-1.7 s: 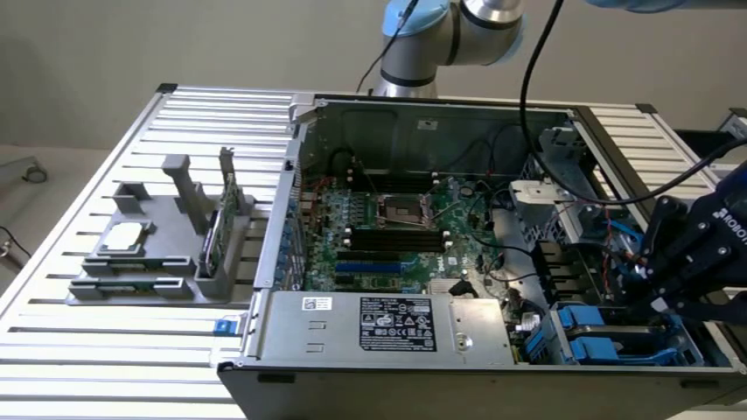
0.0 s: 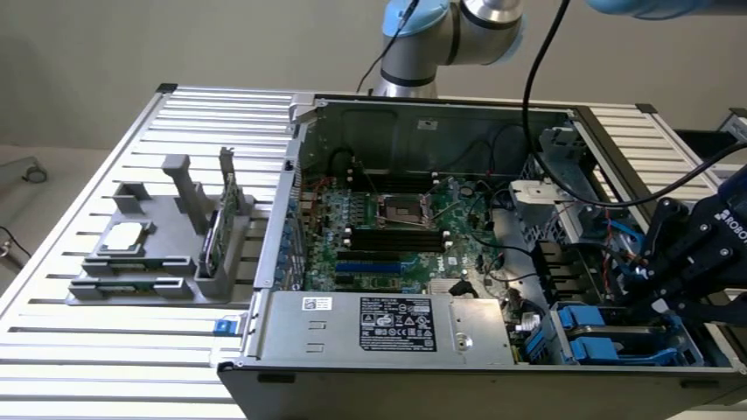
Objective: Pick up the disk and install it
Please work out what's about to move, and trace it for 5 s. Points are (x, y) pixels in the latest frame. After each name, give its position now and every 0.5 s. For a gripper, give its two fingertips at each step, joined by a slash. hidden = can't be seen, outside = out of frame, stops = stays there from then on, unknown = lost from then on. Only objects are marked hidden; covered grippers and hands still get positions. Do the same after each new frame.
gripper: (627, 319)/(624, 312) (626, 319)/(623, 313) (626, 319)/(623, 312) (627, 318)/(623, 312) (627, 318)/(624, 311) (627, 318)/(624, 311) (630, 321)/(622, 306) (637, 325)/(622, 294) (642, 320)/(626, 288) (649, 313)/(632, 282) (655, 307)/(637, 276)

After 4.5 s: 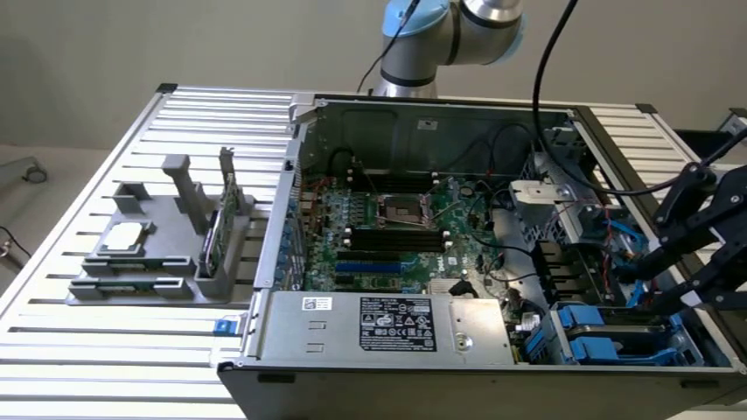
gripper: (649, 313)/(632, 282) (655, 307)/(637, 276) (654, 306)/(636, 275) (647, 307)/(629, 275) (641, 306)/(624, 274) (636, 304)/(620, 273) (633, 302)/(617, 271) (631, 304)/(615, 273) (629, 303)/(614, 273) (623, 293)/(617, 282) (621, 290)/(618, 285)

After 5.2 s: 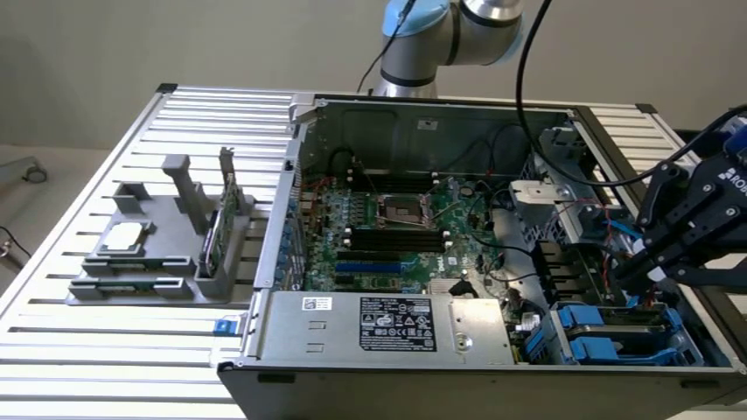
gripper: (620, 291)/(618, 286) (619, 293)/(616, 288) (615, 299)/(613, 294) (612, 305)/(610, 300) (609, 308)/(606, 303) stops

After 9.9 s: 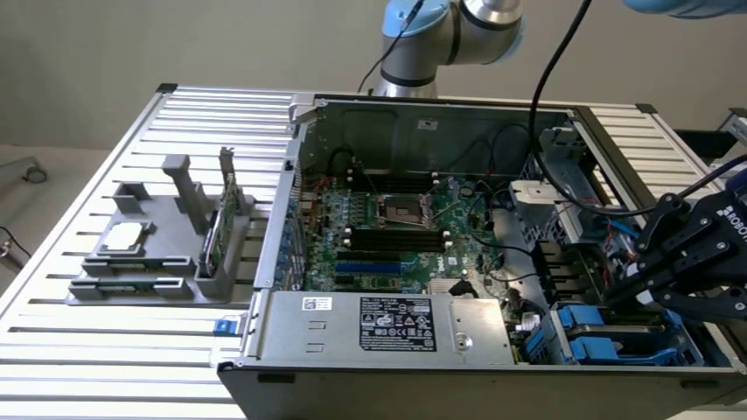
gripper: (610, 310)/(609, 305) (609, 311)/(608, 306) (608, 311)/(606, 306) (608, 311)/(607, 307) (608, 312)/(606, 307) (607, 313)/(605, 308) (607, 315)/(605, 306) (612, 322)/(604, 294) (606, 323)/(596, 290) (590, 320)/(582, 291) (573, 308)/(572, 300)

